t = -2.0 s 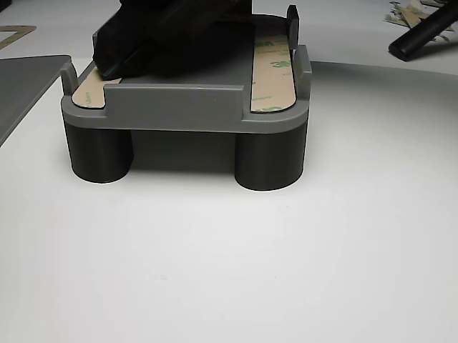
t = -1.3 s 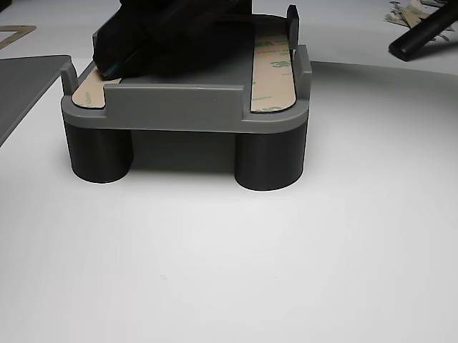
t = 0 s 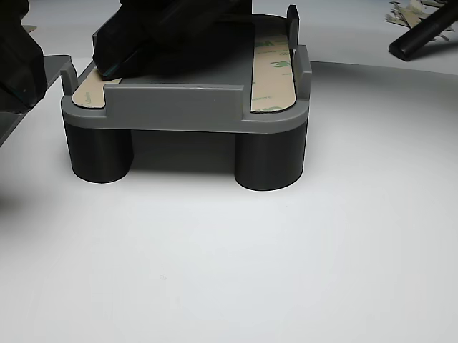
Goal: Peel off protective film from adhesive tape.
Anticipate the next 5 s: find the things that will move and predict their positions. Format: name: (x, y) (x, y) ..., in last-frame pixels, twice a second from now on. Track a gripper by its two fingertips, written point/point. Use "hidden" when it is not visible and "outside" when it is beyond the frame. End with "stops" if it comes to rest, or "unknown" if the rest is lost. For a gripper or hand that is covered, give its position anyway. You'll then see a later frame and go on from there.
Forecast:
left gripper: (26, 112)/(32, 108) (40, 114)/(47, 110) (54, 116)/(61, 111) (69, 118)/(76, 113) (71, 120)/(78, 115) (73, 123)/(81, 118) (74, 125)/(81, 120) (74, 127)/(81, 122) (74, 130)/(81, 125) (75, 128)/(82, 123) (76, 125)/(83, 120)

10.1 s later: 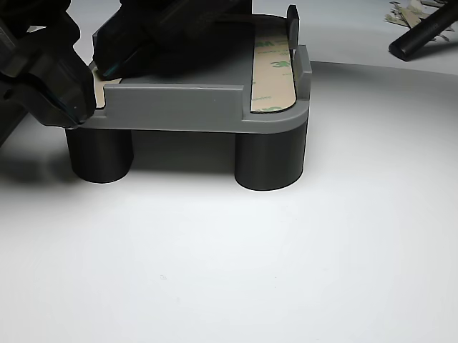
left gripper: (76, 127)/(83, 122) (76, 126)/(83, 121) (77, 124)/(84, 119) (77, 123)/(84, 118) (76, 121)/(83, 116) (75, 120)/(83, 115) (74, 119)/(81, 114) (72, 117)/(79, 112) (76, 113)/(83, 109) (79, 109)/(86, 105) (78, 110)/(85, 106)

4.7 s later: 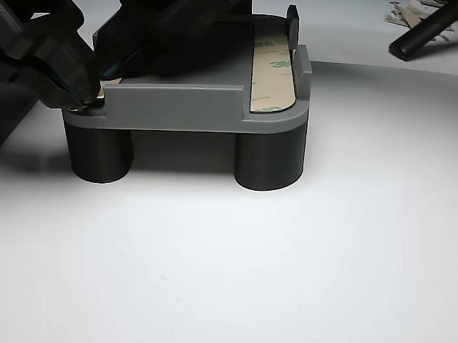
left gripper: (81, 108)/(87, 104) (76, 112)/(83, 108) (73, 113)/(80, 109) (72, 111)/(79, 106) (71, 108)/(78, 103) (73, 104)/(80, 99) (74, 99)/(82, 95) (76, 100)/(83, 96) (75, 104)/(82, 100) (73, 108)/(80, 104) (73, 111)/(80, 107)

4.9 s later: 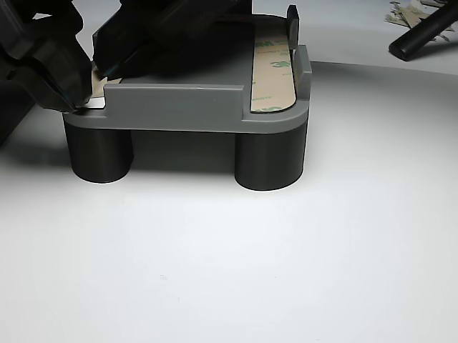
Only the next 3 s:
left gripper: (72, 111)/(79, 107) (74, 108)/(81, 104) (75, 95)/(82, 91) outside outside outside outside

